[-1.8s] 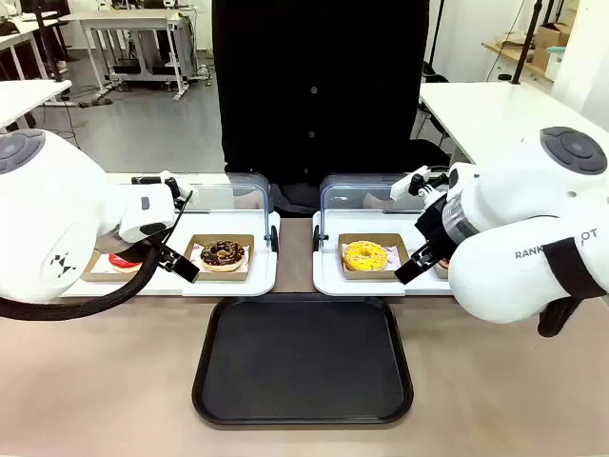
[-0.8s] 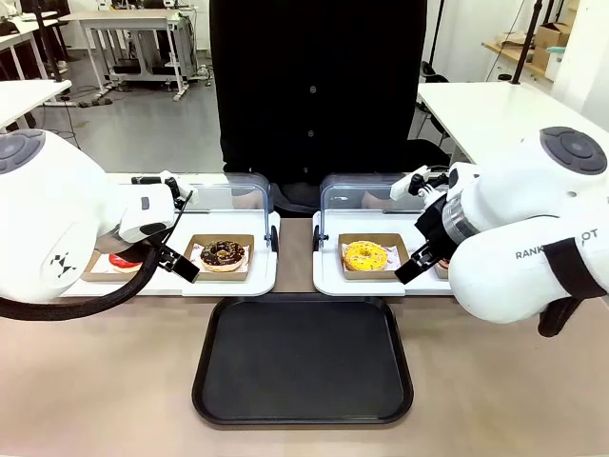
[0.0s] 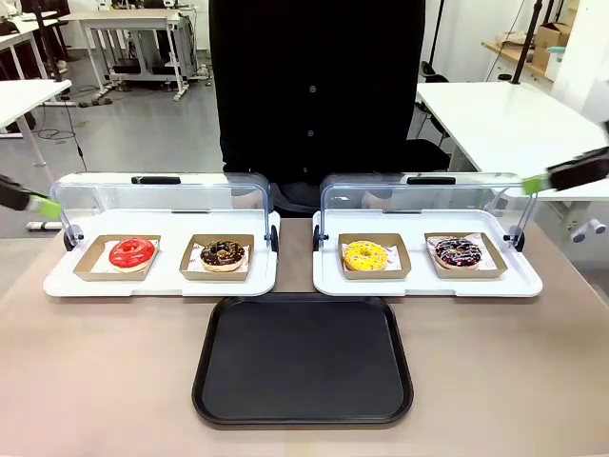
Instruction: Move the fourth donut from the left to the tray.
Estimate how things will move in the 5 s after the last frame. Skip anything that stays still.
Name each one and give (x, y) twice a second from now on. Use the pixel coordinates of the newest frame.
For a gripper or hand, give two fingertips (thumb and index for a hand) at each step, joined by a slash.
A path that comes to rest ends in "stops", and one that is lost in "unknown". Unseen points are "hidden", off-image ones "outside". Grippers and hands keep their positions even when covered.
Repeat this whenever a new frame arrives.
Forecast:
robot's left gripper: (69, 222)/(56, 211) outside outside/(0, 194) stops
robot's right gripper: (541, 177)/(516, 187) outside/(606, 179) outside outside stops

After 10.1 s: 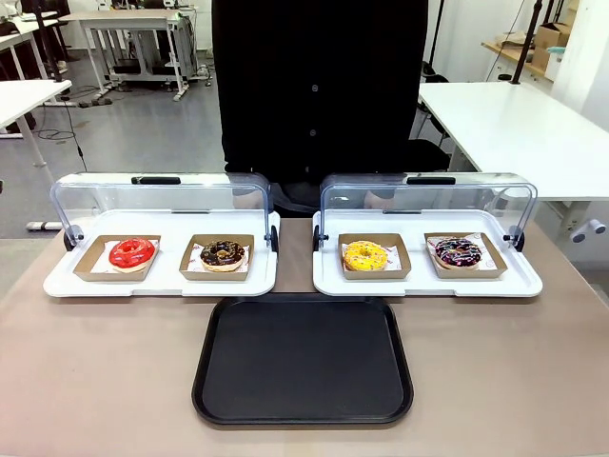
hand on the left: (257, 209)/(248, 221) (256, 209)/(248, 221) (256, 209)/(247, 221) (254, 209)/(246, 221) (246, 209)/(238, 221) (221, 208)/(212, 221) (216, 208)/(207, 221) (230, 208)/(222, 221) (245, 208)/(236, 220) (255, 208)/(247, 220) (254, 208)/(245, 220)
hand on the right: (366, 208)/(375, 220) (393, 184)/(399, 196) (420, 161)/(423, 171) (461, 154)/(463, 178) (484, 151)/(486, 182) (480, 154)/(485, 181) (480, 156)/(484, 181) (480, 157)/(485, 180) stops
robot's right gripper: outside outside outside outside outside outside outside outside (555, 178)/(555, 194) (532, 216)/(547, 251) (520, 233)/(531, 272)

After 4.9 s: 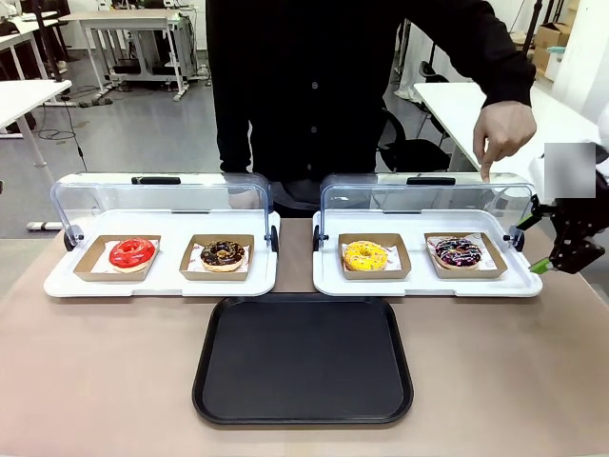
dark donut with colourful drizzle in a cardboard box: (464, 255) (464, 255) (464, 255) (464, 255) (464, 255) (464, 255) (463, 255) (462, 254) (462, 252) (462, 250) (460, 237)
hand on the right: (480, 161)/(485, 180) (480, 165)/(485, 180) (481, 166)/(485, 181) (481, 166)/(485, 181) (481, 166)/(485, 181) (481, 166)/(485, 181) (481, 166)/(485, 181) (455, 168)/(460, 183) (413, 173)/(418, 185) (373, 190)/(380, 202) (372, 206)/(381, 218)
robot's right gripper: (520, 231)/(532, 270) (519, 232)/(531, 271) (511, 241)/(522, 279) (502, 247)/(512, 285) (494, 248)/(503, 285) (488, 248)/(498, 284) (486, 258)/(493, 285) (486, 269)/(488, 276) (488, 273)/(489, 275) (488, 274)/(489, 275) (489, 262)/(490, 263)

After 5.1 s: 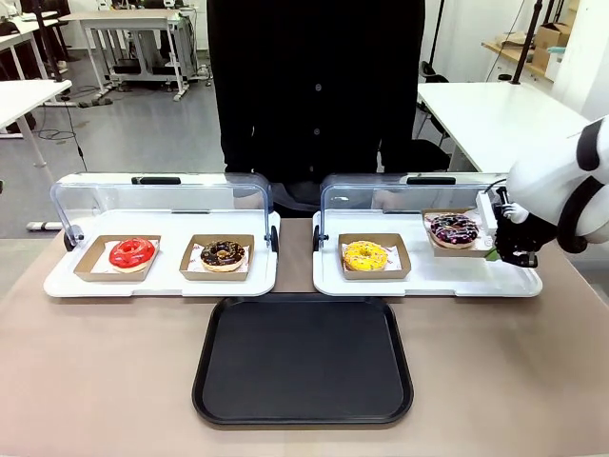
dark donut with colourful drizzle in a cardboard box: (460, 233) (437, 228) (420, 233) (416, 232) (378, 240) (357, 256) (342, 274) (327, 292) (313, 311) (298, 329) (295, 332)
robot's right gripper: (489, 259)/(489, 260) (467, 257)/(467, 258) (450, 261)/(451, 262) (452, 259)/(452, 260) (408, 267)/(409, 268) (356, 305)/(356, 306) (325, 342)/(325, 343) (318, 359)/(318, 360) (319, 365)/(319, 366) (323, 360)/(323, 373) (322, 347)/(322, 375)

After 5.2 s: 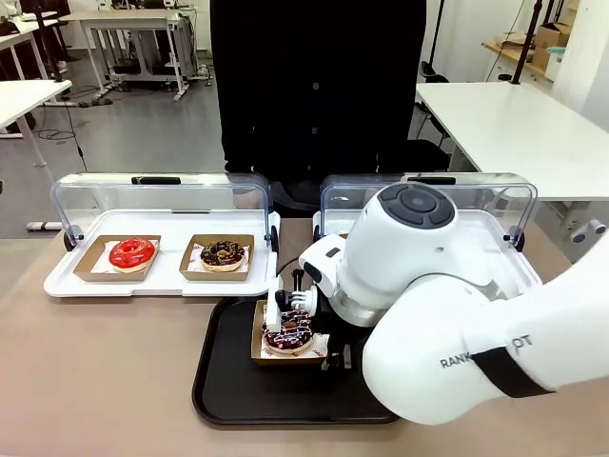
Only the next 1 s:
robot's right gripper: (326, 327)/(327, 375) (336, 310)/(336, 363) (339, 311)/(340, 365)

